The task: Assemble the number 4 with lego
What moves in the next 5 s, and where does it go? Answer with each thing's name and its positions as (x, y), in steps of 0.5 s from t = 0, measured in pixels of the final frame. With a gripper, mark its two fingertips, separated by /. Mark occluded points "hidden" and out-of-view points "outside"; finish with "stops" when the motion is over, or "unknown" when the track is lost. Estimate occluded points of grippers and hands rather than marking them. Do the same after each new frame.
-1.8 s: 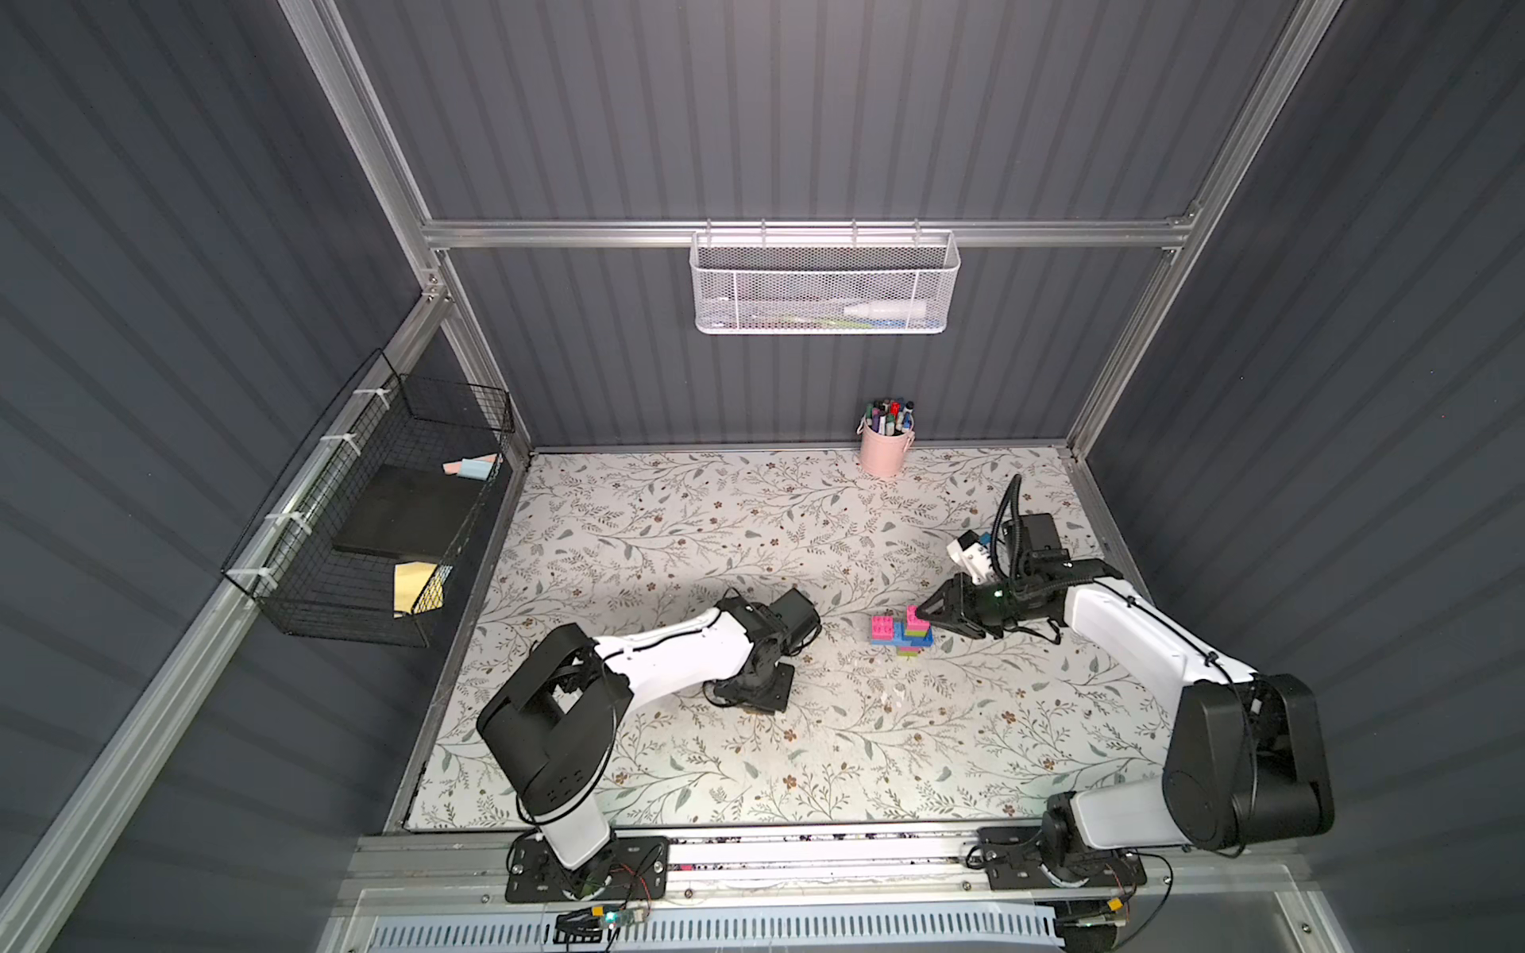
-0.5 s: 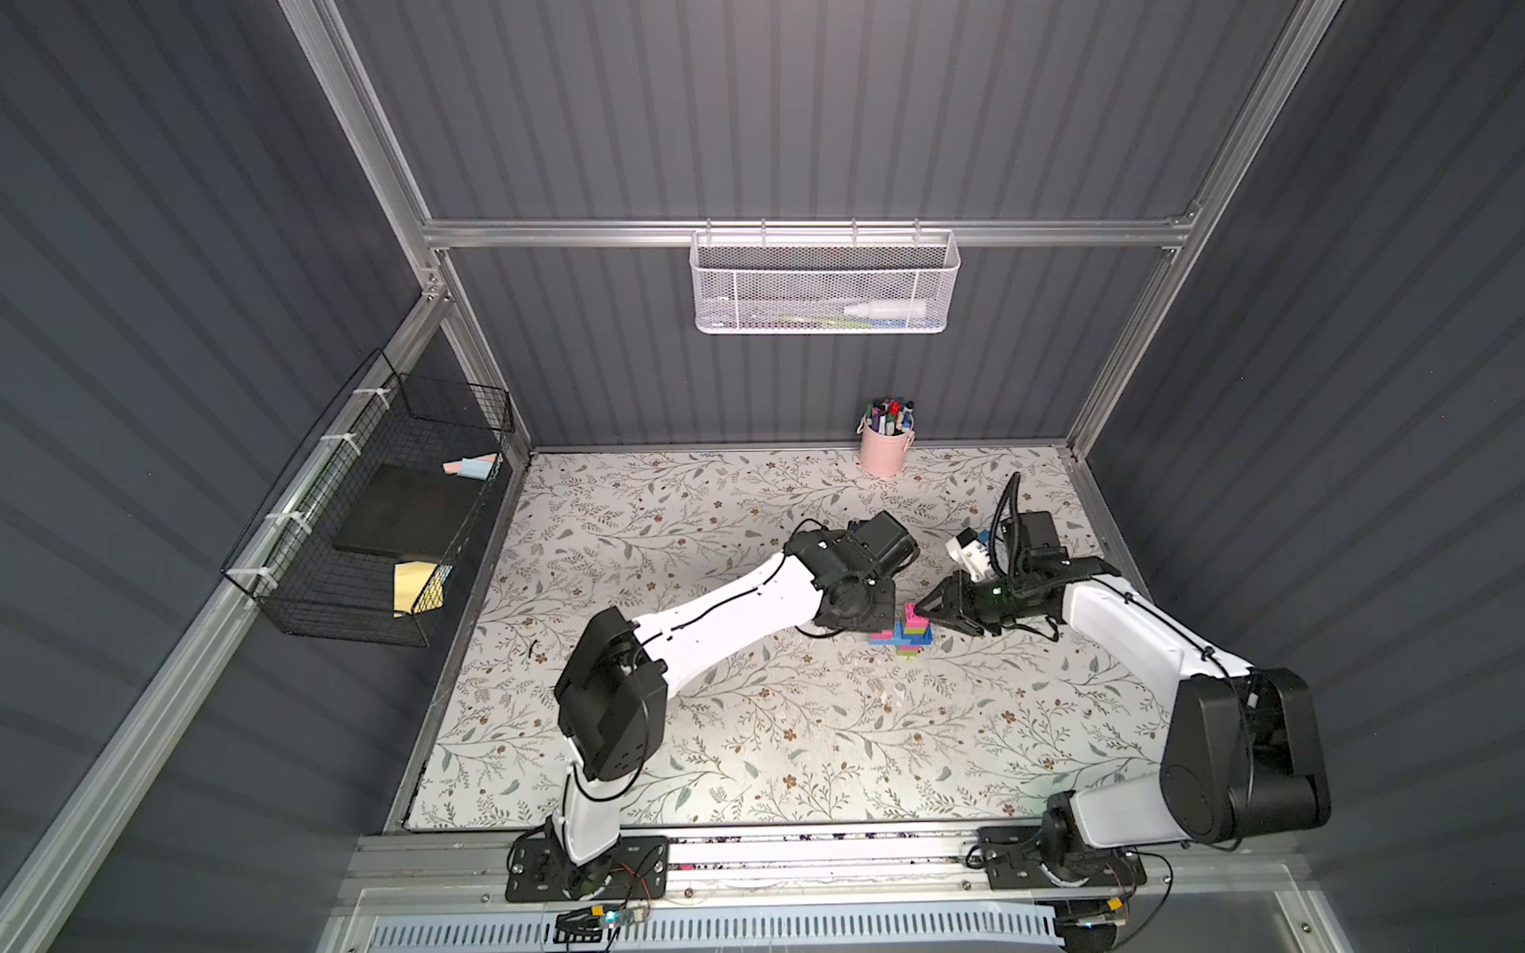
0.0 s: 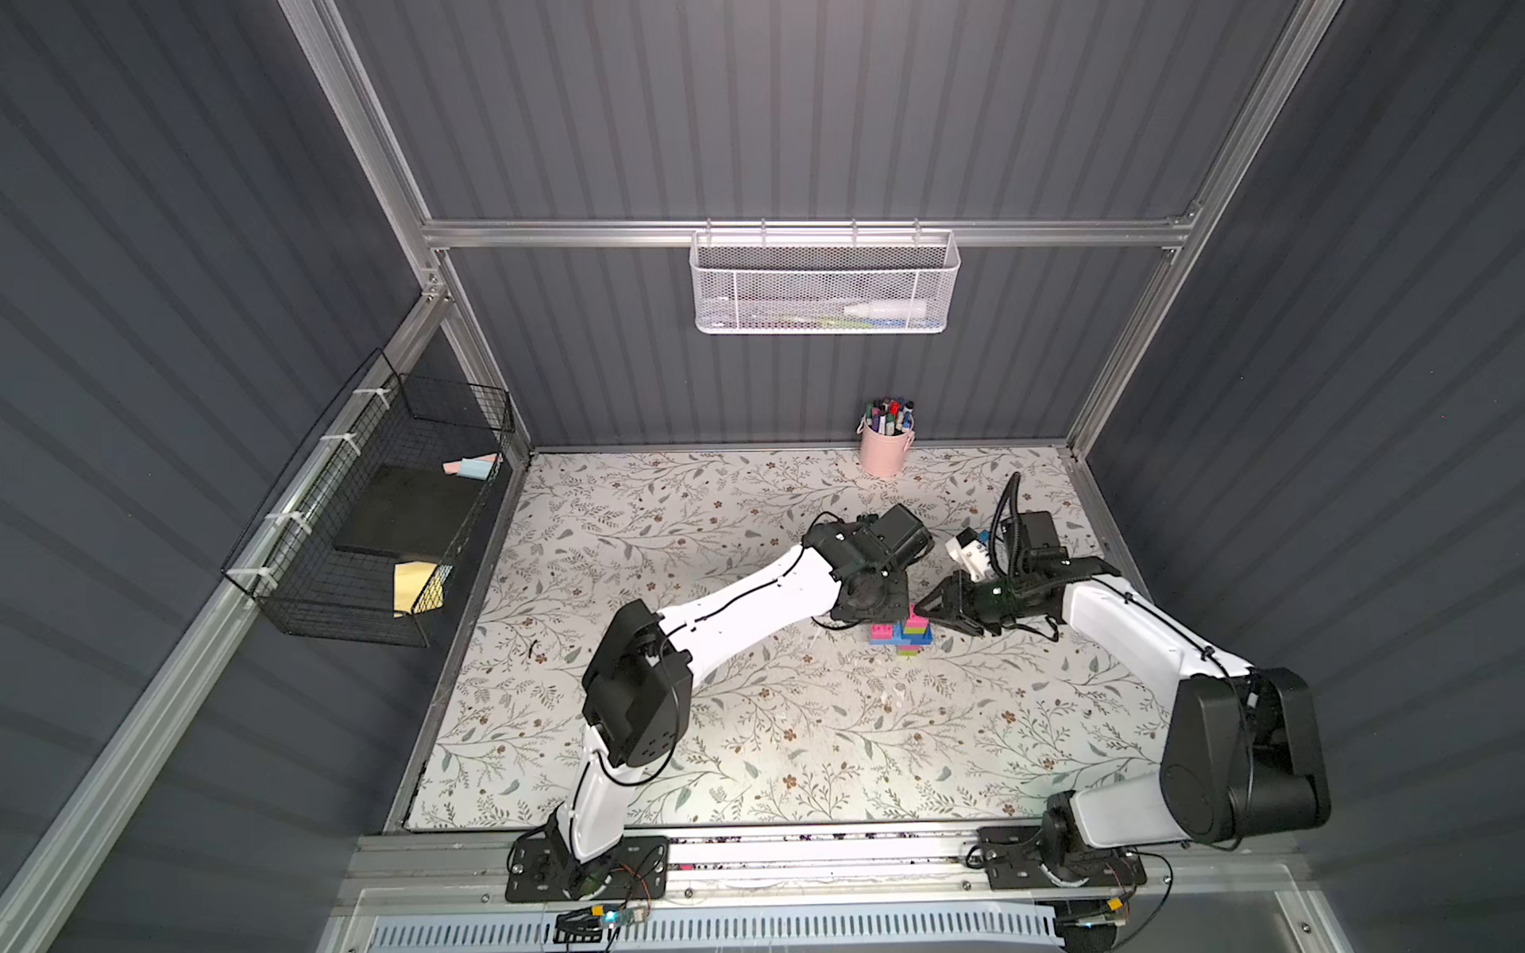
robot's left gripper: (874, 612)/(888, 611) (883, 618)/(897, 618) (877, 622)/(891, 622) (878, 623)/(892, 623) (879, 623)/(893, 624) (879, 624)/(893, 625) (878, 623)/(893, 624) (879, 626)/(893, 626) (875, 628)/(895, 629) (866, 633)/(894, 635) (815, 638)/(865, 649)

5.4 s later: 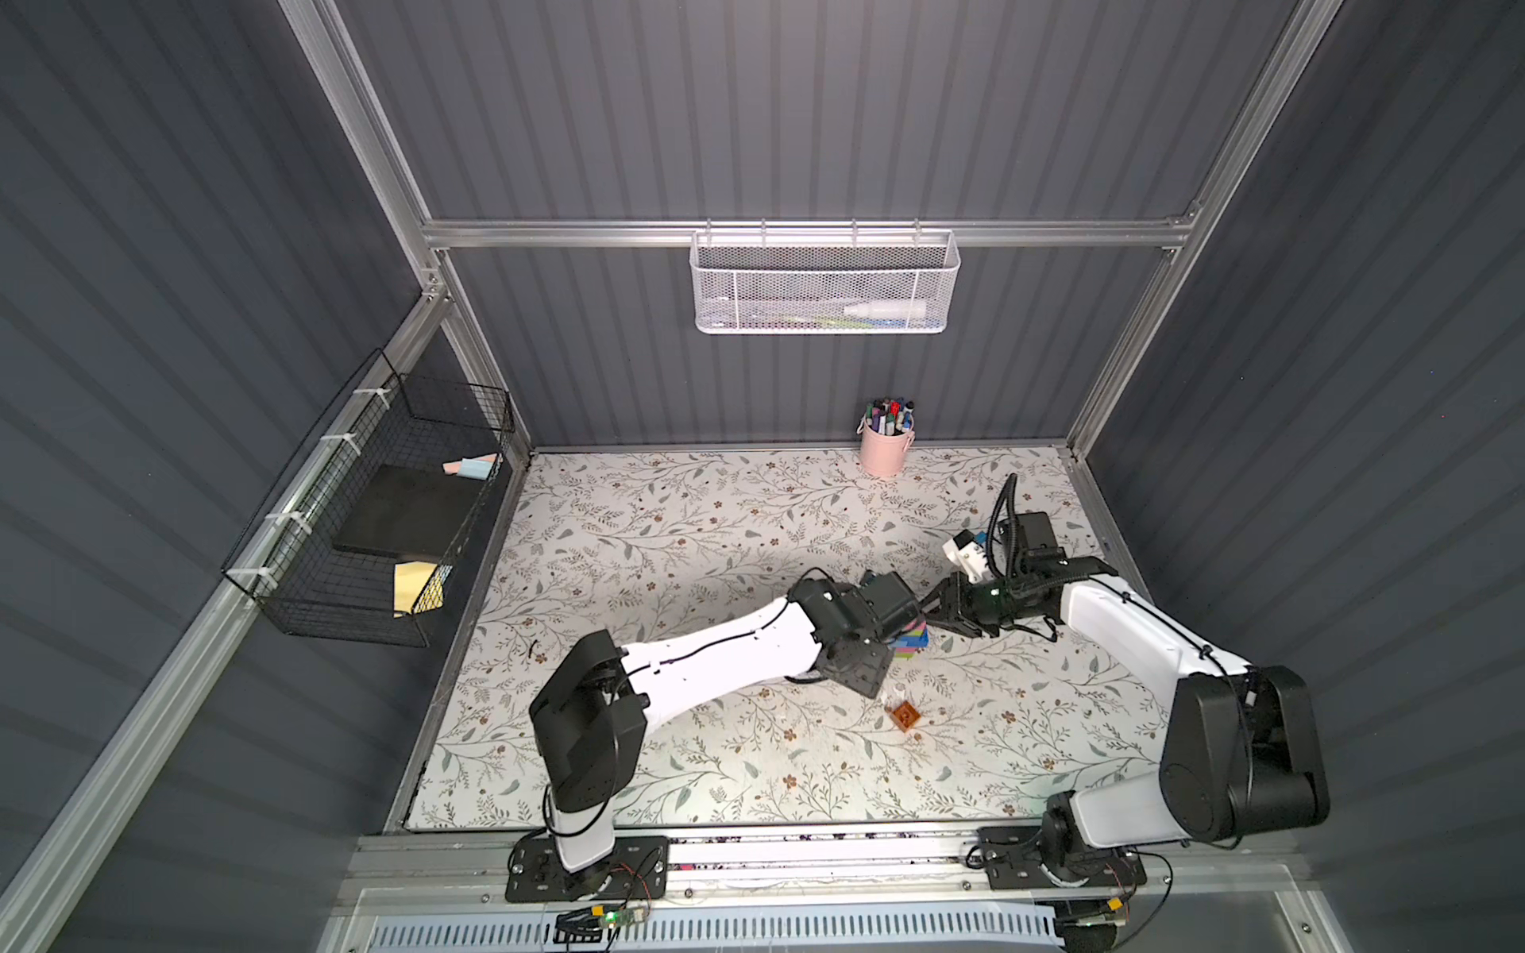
robot's left gripper: (824, 654)/(871, 677) (890, 711)/(919, 751) (895, 711)/(917, 746) (899, 721)/(913, 745) (907, 716)/(920, 736) (885, 729)/(892, 739) (792, 687)/(840, 687) (786, 646)/(824, 657) (783, 655)/(824, 662) (783, 661)/(819, 664) (768, 659)/(803, 661)

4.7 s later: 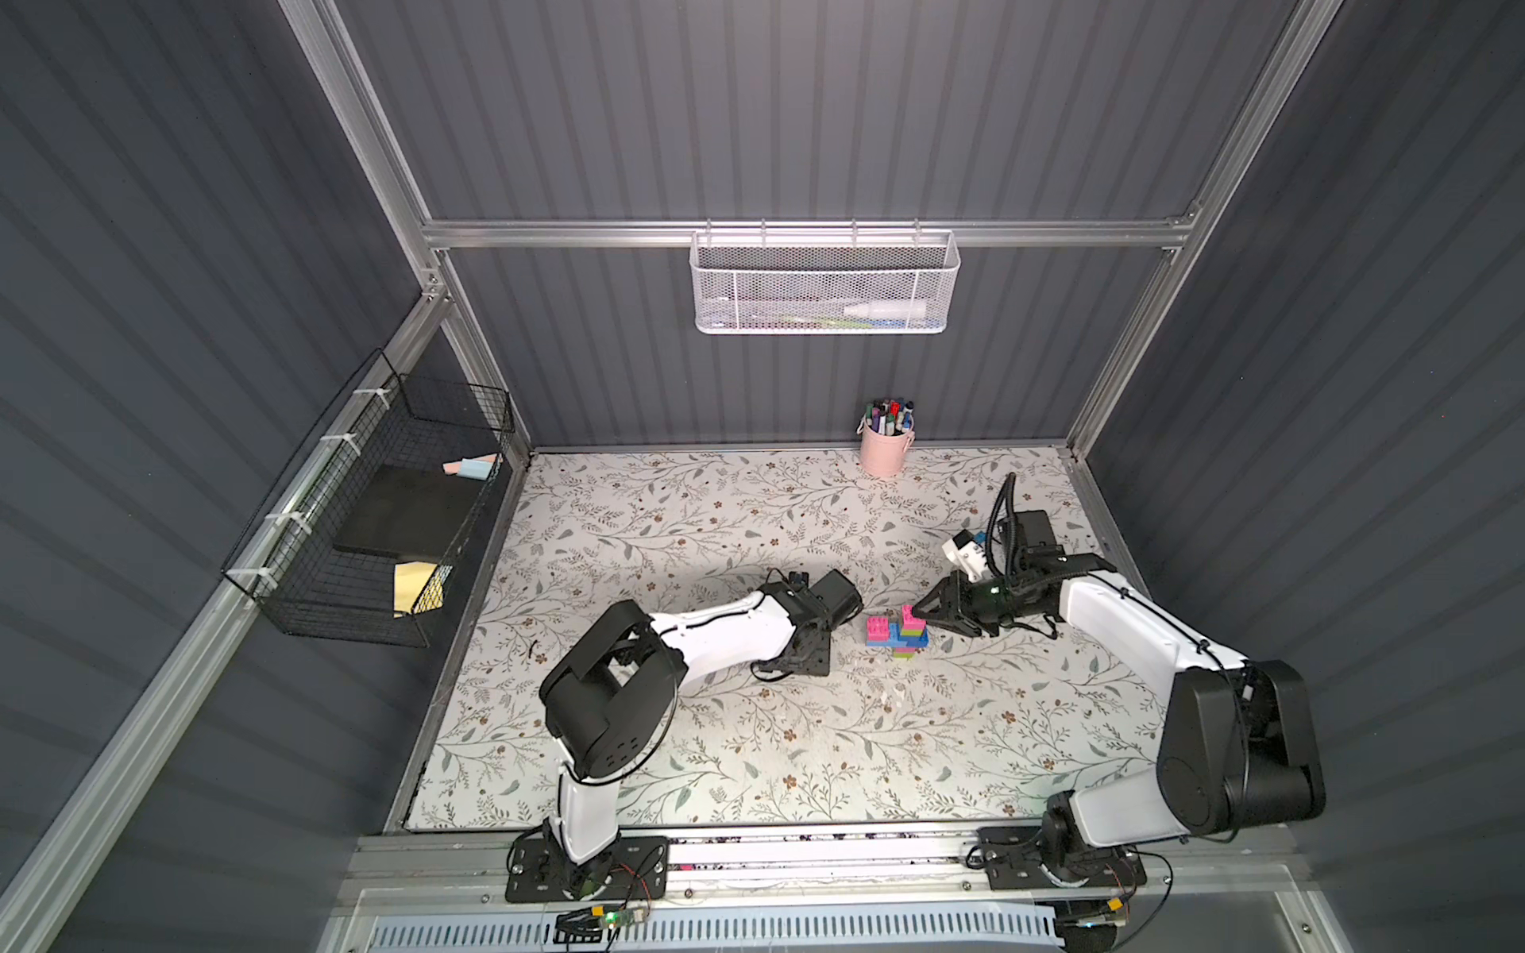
robot's left gripper: (776, 657)/(812, 659) (773, 647)/(809, 650) (781, 649)/(813, 655) (778, 651)/(804, 656) (780, 651)/(799, 654) (783, 651)/(798, 653) (812, 621)/(826, 621) (842, 616)/(857, 614) (870, 624)/(884, 621) stops

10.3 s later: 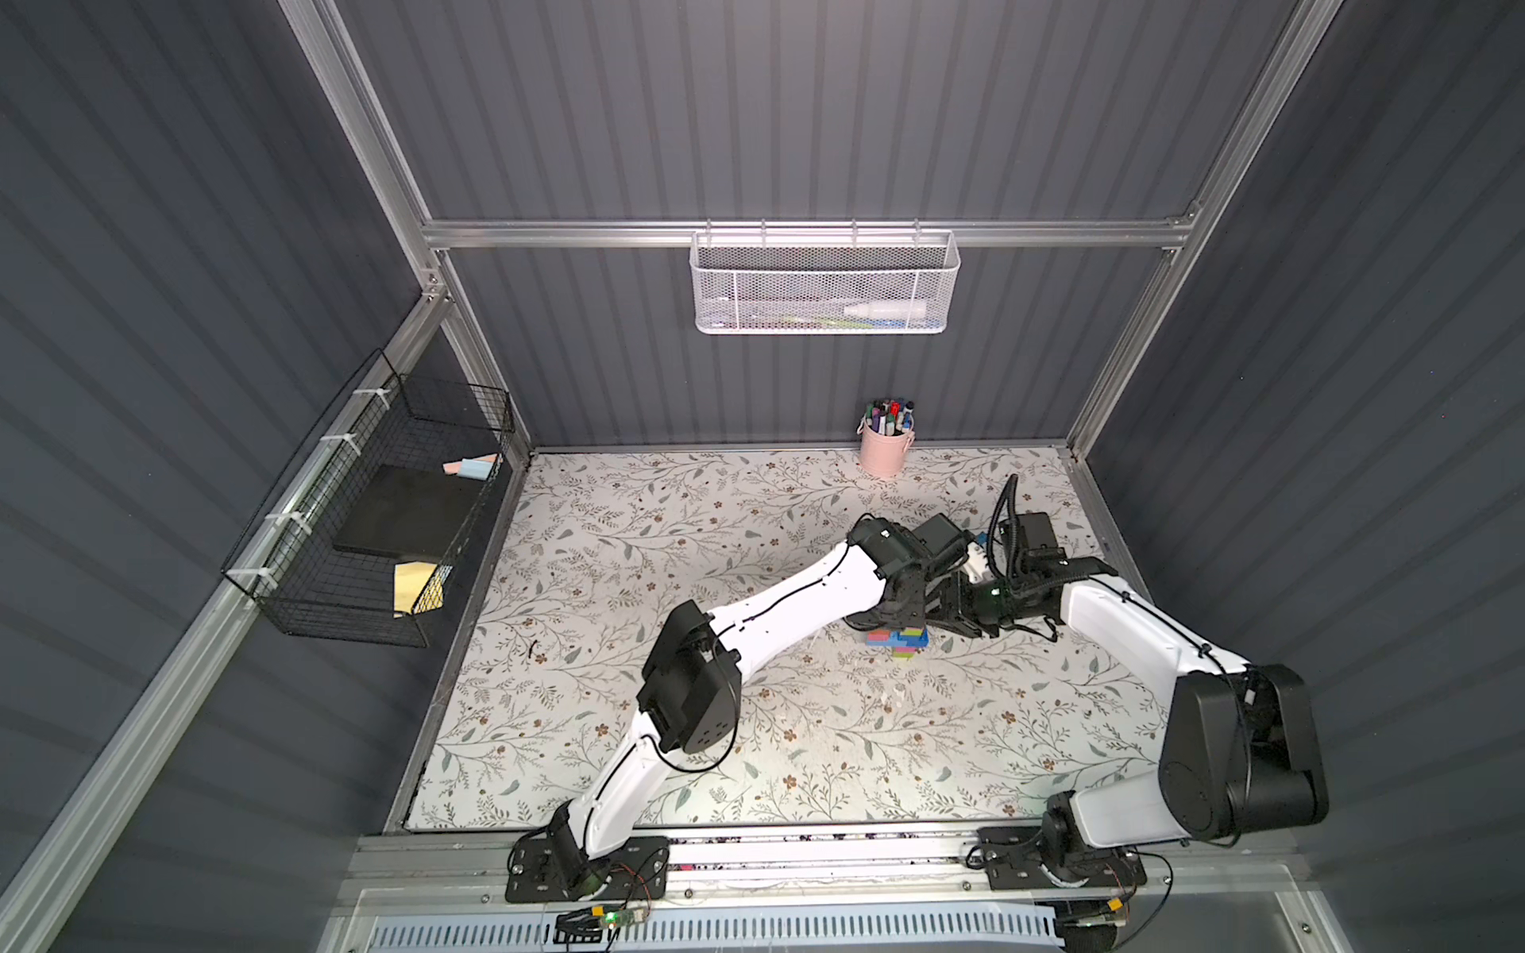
robot's left gripper: (878, 617)/(887, 618) (879, 620)/(886, 620) (877, 618)/(894, 619) (867, 606)/(893, 609) (848, 586)/(881, 589) (832, 595)/(865, 599) (823, 596)/(857, 599) (810, 601)/(853, 607) (743, 627)/(806, 632) stops

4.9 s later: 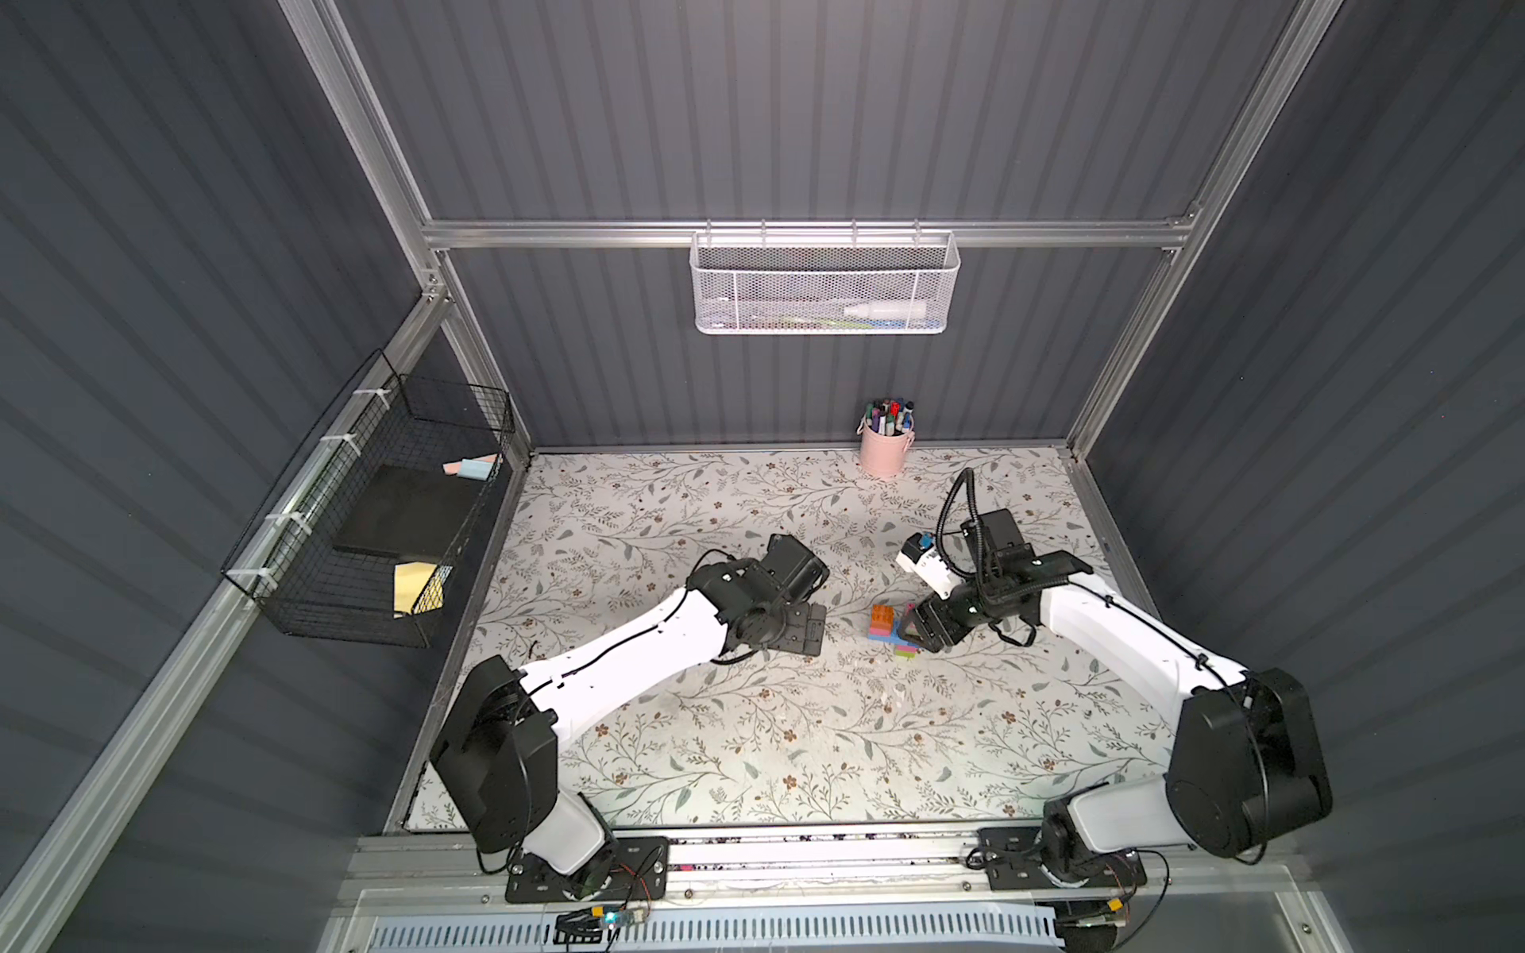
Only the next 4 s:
small orange lego brick: (882, 617) (866, 618) (834, 619) (827, 618) (824, 610) (824, 600) (819, 606) (813, 617) (813, 617)
multicolored lego assembly: (898, 629) (886, 627) (860, 624) (850, 623) (849, 619) (849, 613) (844, 615) stops
robot's left gripper: (749, 621)/(811, 631) (749, 623)/(810, 633) (748, 620)/(809, 631) (738, 625)/(800, 635) (728, 630)/(790, 640) (726, 630)/(788, 639) (722, 625)/(785, 633) (721, 625)/(783, 631) (698, 605)/(760, 621)
robot's right gripper: (899, 633)/(926, 610) (896, 638)/(918, 615) (898, 635)/(912, 618) (861, 633)/(878, 607) (845, 621)/(856, 603) (838, 610)/(846, 599) (844, 609)/(856, 599) (846, 603)/(859, 594) (881, 567)/(917, 555)

